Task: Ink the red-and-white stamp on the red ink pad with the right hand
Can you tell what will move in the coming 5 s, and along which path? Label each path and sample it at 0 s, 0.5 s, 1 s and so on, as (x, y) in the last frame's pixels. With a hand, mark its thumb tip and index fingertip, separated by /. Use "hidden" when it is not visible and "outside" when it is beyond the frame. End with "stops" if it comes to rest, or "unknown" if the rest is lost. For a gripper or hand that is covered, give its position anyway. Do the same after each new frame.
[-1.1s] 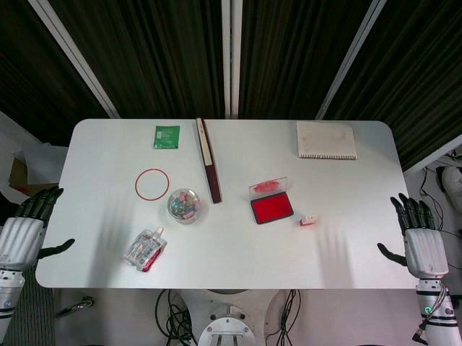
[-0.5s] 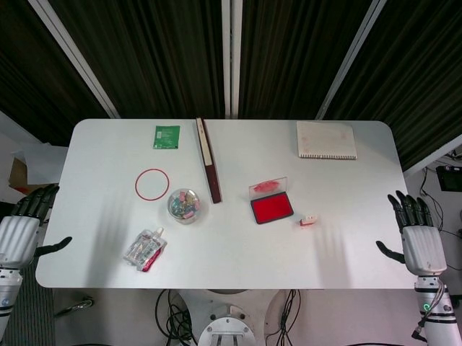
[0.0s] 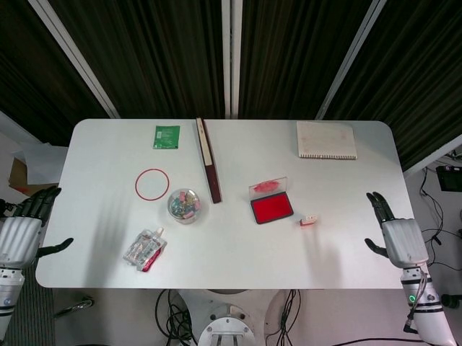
red-and-white stamp: (308, 221) (308, 221) (308, 221) (308, 221) (308, 221) (307, 220) (306, 218) (295, 210) (282, 205) (278, 204) (278, 204)
right robot hand: (365, 239)/(367, 194) (326, 232)/(313, 192) (313, 228)/(300, 197) (309, 225)/(303, 208) (306, 224)/(302, 213) (305, 223)/(302, 215) (304, 221)/(302, 214) (293, 215)/(290, 207) (282, 210)/(278, 203) (278, 208)/(275, 202) (277, 208)/(274, 201)

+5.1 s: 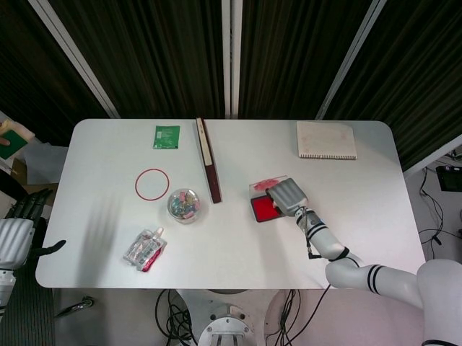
red-and-white stamp: (278, 204) (278, 204) (304, 220) (309, 224) (308, 225) (308, 225) (308, 225) stops
left robot hand: (65, 241)/(52, 191) (65, 241)/(51, 191) (71, 244)/(60, 192) (73, 244)/(62, 193) (72, 243)/(62, 193) (72, 243)/(62, 192) (72, 243)/(62, 192) (73, 243)/(62, 192) (73, 244)/(62, 193) (72, 243)/(61, 192) (67, 240)/(56, 188)
right robot hand: (276, 208)/(274, 201) (277, 208)/(274, 201) (302, 225)/(299, 217) (308, 229)/(304, 221) (307, 230)/(303, 222) (307, 229)/(303, 222) (308, 229)/(304, 223) (310, 229)/(304, 221) (313, 229)/(304, 219) (325, 227)/(318, 210) (367, 223)/(367, 182)

